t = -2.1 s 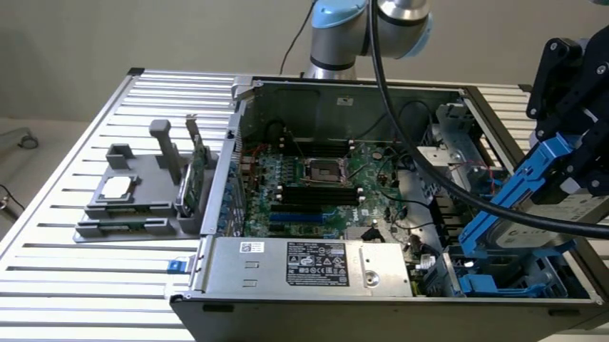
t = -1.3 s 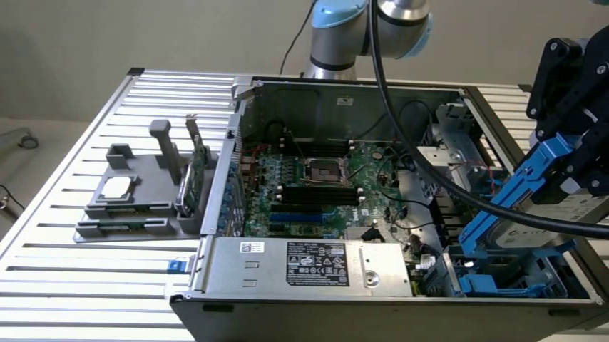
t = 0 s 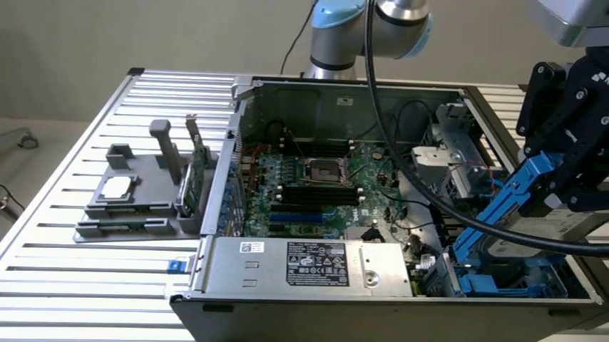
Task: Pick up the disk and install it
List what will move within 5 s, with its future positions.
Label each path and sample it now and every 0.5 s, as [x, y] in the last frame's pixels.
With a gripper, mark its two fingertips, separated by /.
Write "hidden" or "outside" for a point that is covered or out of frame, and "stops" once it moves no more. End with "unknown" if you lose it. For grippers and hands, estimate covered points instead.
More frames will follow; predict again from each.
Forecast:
hard disk in blue caddy: [529, 210] [529, 212] [529, 213] [528, 215] [526, 218] [523, 220] [520, 224] [517, 227] [514, 230] [511, 233] [509, 236]
gripper: [516, 189]/[529, 210] [519, 191]/[531, 212] [518, 193]/[530, 214] [516, 194]/[529, 215] [514, 196]/[526, 217] [512, 199]/[523, 220] [508, 203]/[519, 224] [506, 206]/[516, 227] [503, 209]/[513, 229] [500, 211]/[510, 232] [497, 214]/[507, 234]

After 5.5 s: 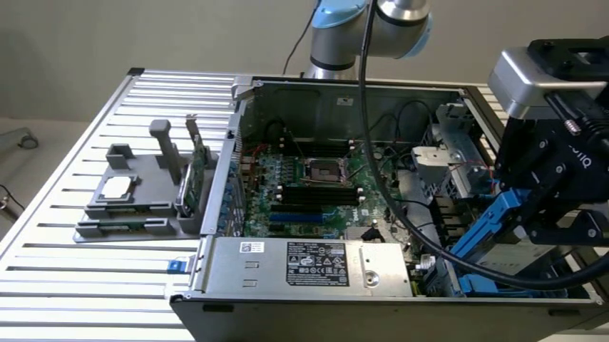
hard disk in blue caddy: [506, 238] [504, 240] [502, 242] [500, 244] [495, 254] [489, 266] [485, 273] stops
gripper: [494, 217]/[503, 238] [492, 219]/[501, 240] [491, 221]/[499, 241] [490, 222]/[498, 243] [489, 223]/[497, 244] [486, 216]/[501, 252] [484, 210]/[505, 259] [483, 208]/[506, 261] [484, 213]/[502, 256] [489, 221]/[501, 249] [506, 230]/[509, 237]

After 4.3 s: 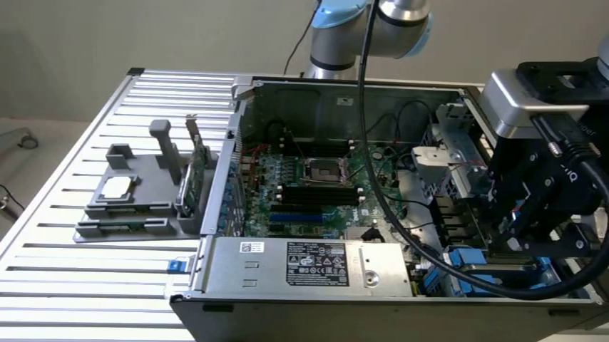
gripper: [486, 219]/[500, 252] [498, 227]/[505, 242] [518, 232]/[518, 232] [526, 231]/[526, 232] [526, 231]/[526, 232] [526, 231]/[526, 232] [523, 227]/[528, 236] [520, 219]/[533, 244] stops

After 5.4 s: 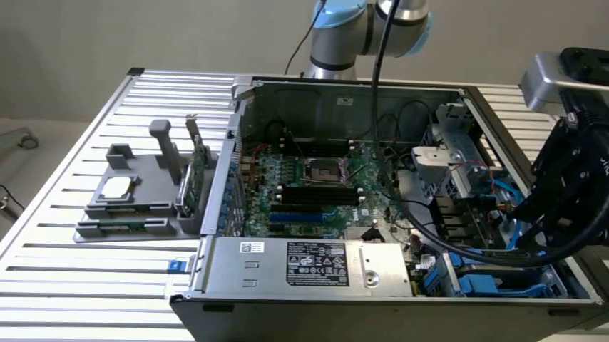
gripper: [522, 219]/[527, 246] [522, 219]/[525, 245] [523, 220]/[522, 245] [523, 221]/[520, 245] [524, 221]/[517, 244] [524, 222]/[515, 243] [525, 223]/[513, 242] [525, 223]/[511, 241] stops

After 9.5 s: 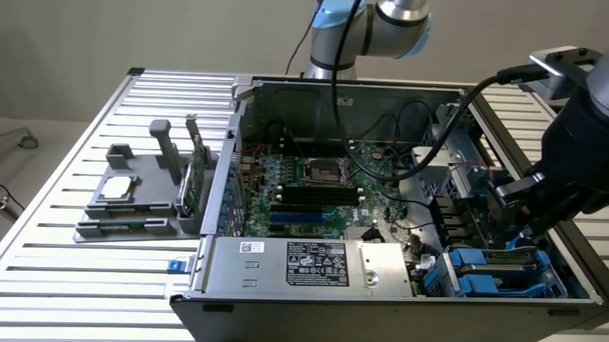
gripper: [533, 227]/[505, 233] [532, 228]/[503, 233] [529, 228]/[500, 232] [527, 228]/[498, 232] [527, 226]/[497, 230] [528, 225]/[498, 229] [530, 227]/[499, 229] [532, 227]/[500, 229] [533, 227]/[501, 229] [533, 228]/[500, 228] [528, 224]/[496, 224]

